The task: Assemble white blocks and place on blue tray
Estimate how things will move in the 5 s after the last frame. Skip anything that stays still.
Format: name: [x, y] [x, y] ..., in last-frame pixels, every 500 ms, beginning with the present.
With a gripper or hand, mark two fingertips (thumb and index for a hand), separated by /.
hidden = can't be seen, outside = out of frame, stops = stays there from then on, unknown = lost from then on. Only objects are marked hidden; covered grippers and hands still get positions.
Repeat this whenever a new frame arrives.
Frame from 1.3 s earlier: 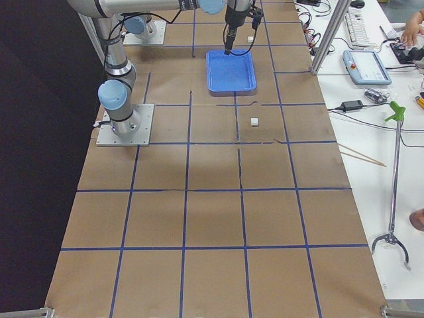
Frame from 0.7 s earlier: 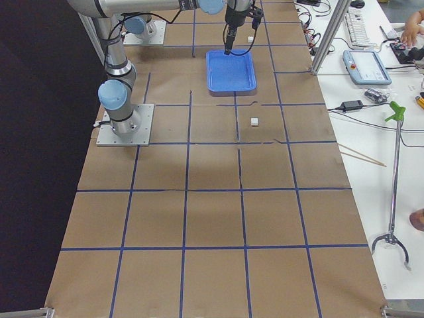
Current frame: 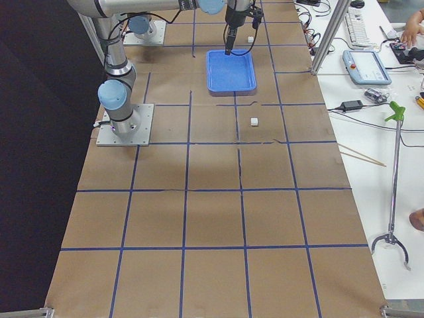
white block: [250, 39] hidden hidden hidden hidden hidden hidden hidden [225, 66] [223, 68] hidden
robot's left gripper: outside [243, 18]/[245, 26] [248, 31]/[248, 39] [248, 37]/[249, 42] [249, 37]/[250, 41] [249, 39]/[248, 42] [241, 52]/[237, 54] [228, 64]/[222, 65] [224, 68]/[219, 68] [225, 70]/[216, 69] [232, 60]/[217, 59]
robot's right gripper: [230, 42]/[227, 55] [231, 45]/[236, 58] [228, 54]/[244, 65] [232, 73]/[253, 77] [240, 88]/[260, 87] [246, 101]/[265, 100] [247, 115]/[266, 115] [246, 121]/[263, 121] [246, 123]/[263, 123] [249, 123]/[259, 123] [252, 123]/[258, 123]

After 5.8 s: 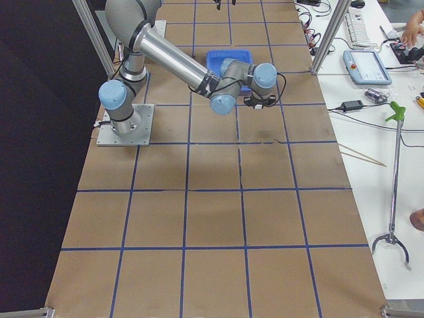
white block: [258, 105] [248, 86] [237, 67] [233, 70] [228, 74] [226, 74] [224, 73] stops
human hand: [402, 41]/[406, 47] [402, 41]/[406, 47] [402, 41]/[406, 47] [401, 40]/[405, 46] [401, 40]/[404, 45] [400, 34]/[400, 36] [400, 30]/[397, 29] [398, 30]/[394, 29] [397, 29]/[392, 29] stops
robot's left gripper: [233, 7]/[219, 11] outside/[222, 0] outside stops
robot's right gripper: [254, 107]/[261, 107] [243, 89]/[250, 89] [233, 69]/[240, 69] [227, 69]/[233, 69] [225, 75]/[231, 75] [223, 76]/[229, 76] [221, 75]/[227, 75] stops

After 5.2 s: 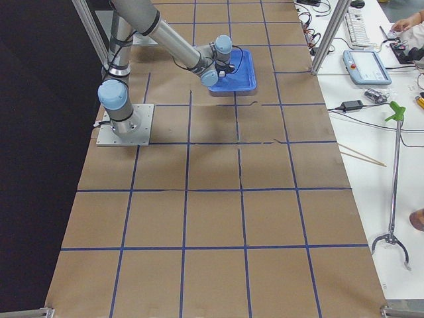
robot's right gripper: [219, 75]/[224, 75] [219, 75]/[225, 75] [219, 75]/[225, 75] [219, 75]/[225, 75] [219, 75]/[225, 75] [217, 74]/[227, 74] [216, 72]/[231, 73] [221, 66]/[236, 67] [225, 57]/[240, 64] [229, 52]/[240, 63] [227, 44]/[231, 56]

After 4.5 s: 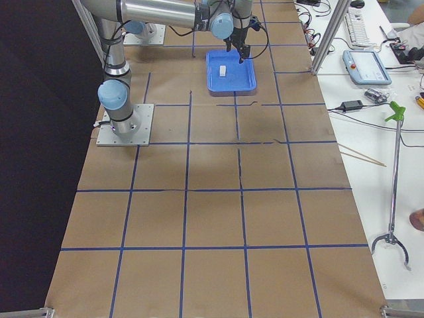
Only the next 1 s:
robot's right gripper: [229, 52]/[240, 63] [227, 44]/[231, 56] [224, 38]/[226, 51]

